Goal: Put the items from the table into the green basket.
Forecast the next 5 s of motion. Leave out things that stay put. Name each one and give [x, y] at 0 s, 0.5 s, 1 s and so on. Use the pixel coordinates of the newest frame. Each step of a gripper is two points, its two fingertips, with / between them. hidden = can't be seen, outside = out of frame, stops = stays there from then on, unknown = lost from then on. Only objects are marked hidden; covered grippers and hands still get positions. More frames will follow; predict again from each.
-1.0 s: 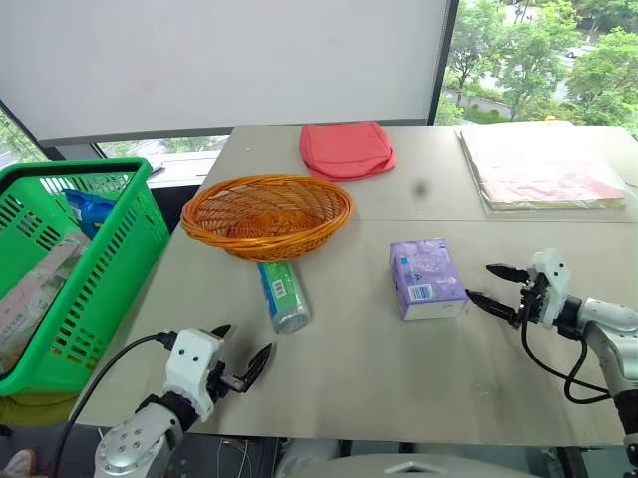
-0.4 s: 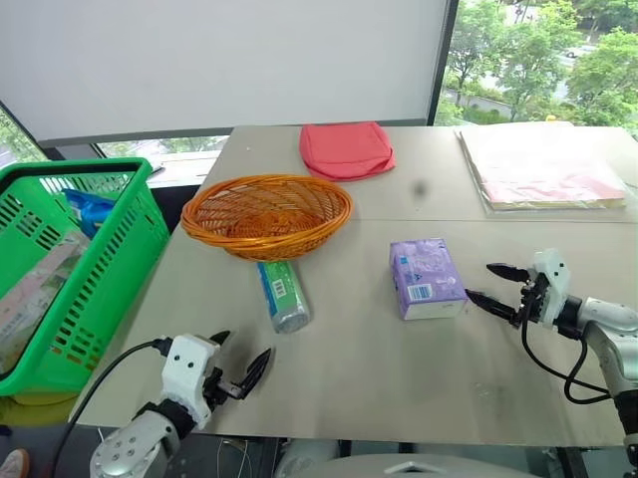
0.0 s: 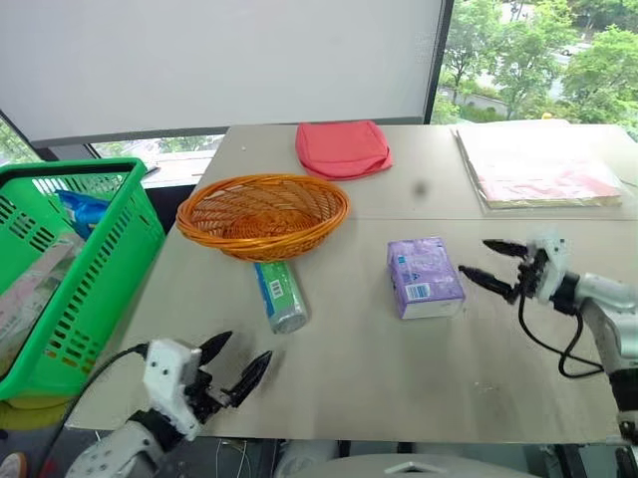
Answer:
orange wicker basket: [263, 216] [261, 216] [292, 208] [341, 153] [455, 138] [525, 165] [554, 179] [549, 178] [537, 177] [532, 175] [538, 174]
green and blue can: [279, 291] [278, 291] [300, 282] [311, 276] [303, 278] [285, 284] [282, 282] [282, 284] [274, 286] [225, 273] [30, 211]
purple tissue pack: [425, 278] [425, 279] [444, 285] [454, 286] [445, 284] [428, 278] [423, 275] [419, 275] [412, 274] stops
left gripper: [232, 332]/[272, 351] [155, 284]/[203, 316] [120, 308]/[179, 332] [174, 250]/[231, 278] [229, 224]/[280, 249] [233, 235]/[282, 248] [242, 253]/[286, 247] [257, 276]/[294, 270] [255, 279]/[283, 273] [210, 267]/[238, 260] [22, 211]/[57, 202]
right gripper: [482, 241]/[459, 267] [337, 192]/[334, 245] [308, 224]/[310, 259] [354, 188]/[349, 205] [419, 170]/[412, 191] [432, 182]/[423, 221] [417, 211]/[415, 262] [407, 216]/[401, 263] [403, 224]/[397, 268] [374, 211]/[370, 256] [322, 156]/[314, 204]

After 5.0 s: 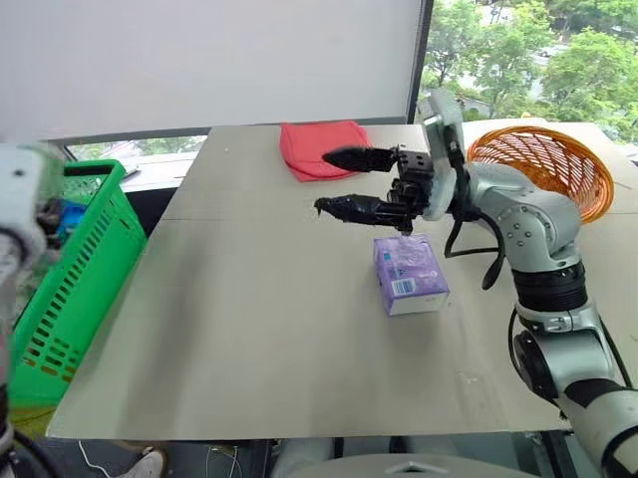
orange wicker basket: [538, 174] [548, 182] [532, 177] [505, 170] [497, 168] [524, 172] [558, 188] [507, 171] [505, 172] [503, 168] [550, 185]
green and blue can: [30, 211] [26, 287] hidden hidden hidden hidden hidden hidden hidden hidden hidden
purple tissue pack: [410, 275] [418, 276] [409, 275] [393, 271] [359, 253] [359, 251] [385, 250] [353, 249] [352, 249] [140, 116] [2, 234]
left gripper: [22, 211]/[57, 202] [10, 211]/[65, 214] [240, 222]/[283, 233] [344, 259]/[385, 268] [331, 251]/[346, 249] [2, 163]/[14, 159] [255, 217]/[290, 211] [325, 243]/[355, 237] [331, 250]/[346, 241] [122, 136]/[132, 119] outside
right gripper: [322, 156]/[314, 204] [343, 142]/[330, 188] [420, 185]/[405, 226] [478, 232]/[462, 272] [456, 206]/[438, 248] [327, 161]/[318, 216] [378, 190]/[367, 235] [438, 217]/[421, 257] [434, 216]/[417, 256] [355, 175]/[342, 221] [325, 152]/[319, 202]

